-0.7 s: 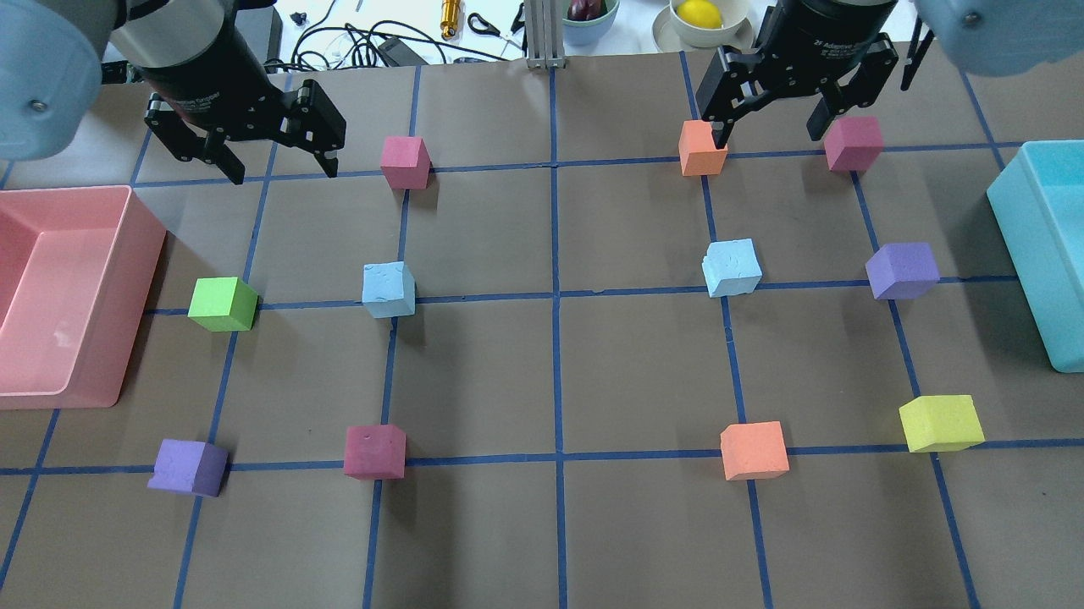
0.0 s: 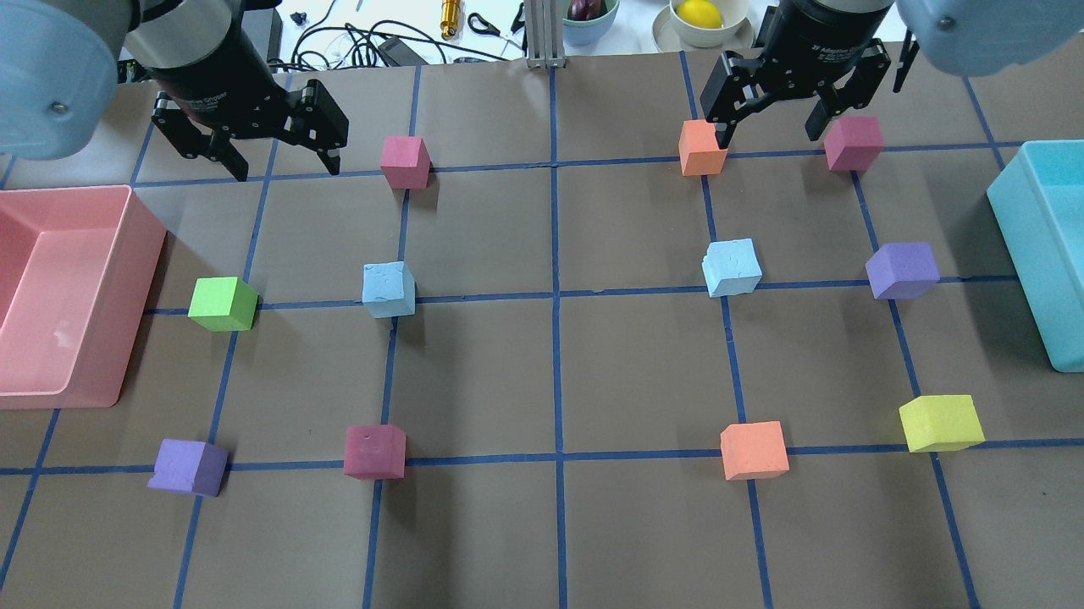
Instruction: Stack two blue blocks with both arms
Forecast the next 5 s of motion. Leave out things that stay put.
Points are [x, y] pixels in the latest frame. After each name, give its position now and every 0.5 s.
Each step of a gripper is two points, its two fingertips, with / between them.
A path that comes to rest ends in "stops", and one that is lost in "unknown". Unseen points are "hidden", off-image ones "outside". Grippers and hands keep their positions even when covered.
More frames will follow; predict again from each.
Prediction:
light blue block: [388, 289] [388, 289] [388, 289] [388, 289] [388, 289] [388, 290] [386, 272] [405, 236] [453, 197] [495, 164] [525, 170]
light blue block: [732, 267] [732, 267] [735, 270] [717, 257] [634, 214] [569, 196] [548, 195] stops
robot's left gripper: [251, 173]/[335, 167] [263, 187]/[344, 181] [299, 218]/[371, 213] [331, 261]/[395, 256] [349, 287]/[409, 281] [362, 292]/[412, 286] [371, 285]/[406, 283] [370, 233]/[405, 230] [397, 179]/[433, 174] [484, 167]/[518, 159] [523, 173]/[557, 166]
robot's right gripper: [724, 142]/[806, 135] [716, 195]/[778, 188] [713, 269]/[766, 261] [712, 277]/[747, 273] [619, 219]/[651, 223] [540, 194]/[571, 199] [533, 209]/[570, 212] [531, 177]/[591, 181] [617, 122]/[695, 125] [707, 186]/[796, 183] [711, 197]/[798, 192]

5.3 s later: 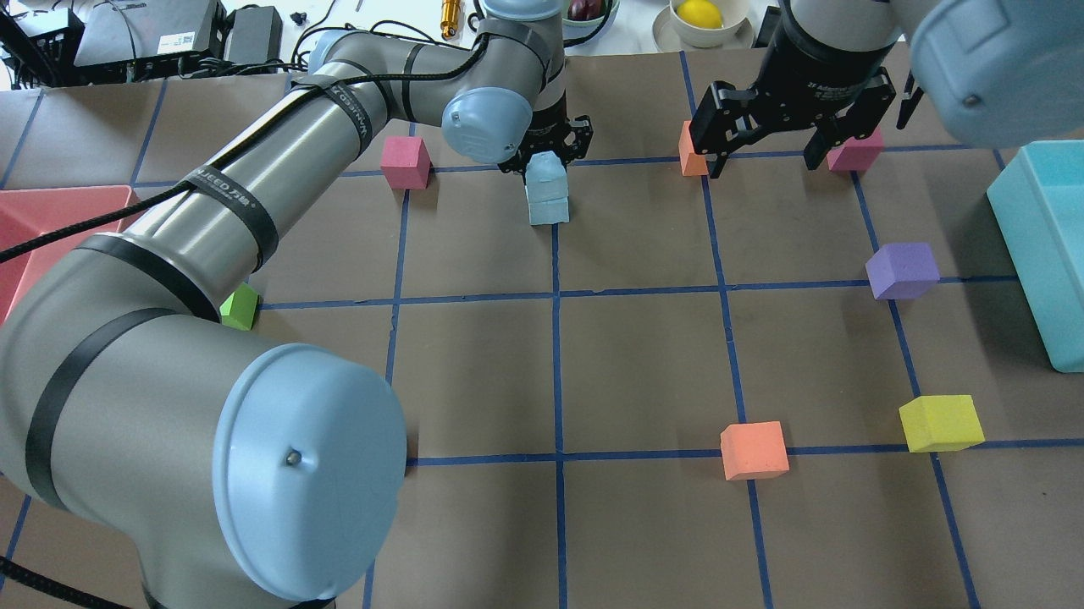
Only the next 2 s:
robot's left gripper: [527, 177]/[560, 170] [524, 177]/[568, 167] [497, 137]/[561, 122] [372, 133]/[446, 123] [273, 176]/[357, 172]

